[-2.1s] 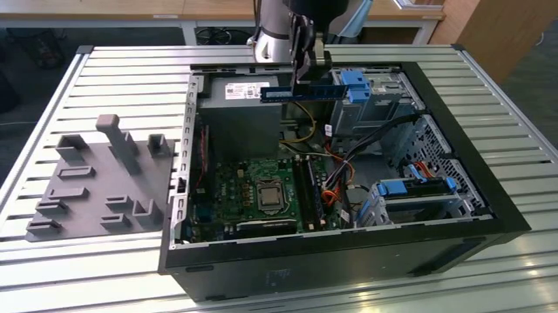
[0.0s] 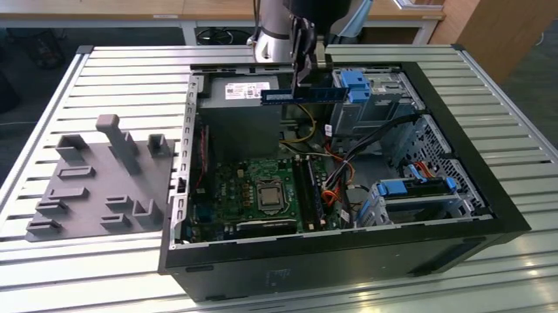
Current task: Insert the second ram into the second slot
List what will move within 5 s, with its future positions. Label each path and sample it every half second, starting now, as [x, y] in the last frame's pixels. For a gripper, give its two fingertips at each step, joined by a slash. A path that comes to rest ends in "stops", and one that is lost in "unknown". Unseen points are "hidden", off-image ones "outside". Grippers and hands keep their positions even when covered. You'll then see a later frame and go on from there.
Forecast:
blue RAM stick: [304, 96] [305, 97] [305, 98] [305, 99] [306, 101] [306, 102] [307, 104] stops
robot gripper: [302, 97]/[302, 94] [302, 99]/[302, 95] [302, 100]/[302, 96] [303, 101]/[303, 98] [303, 103]/[303, 99] [303, 104]/[303, 101] [303, 105]/[303, 102] stops

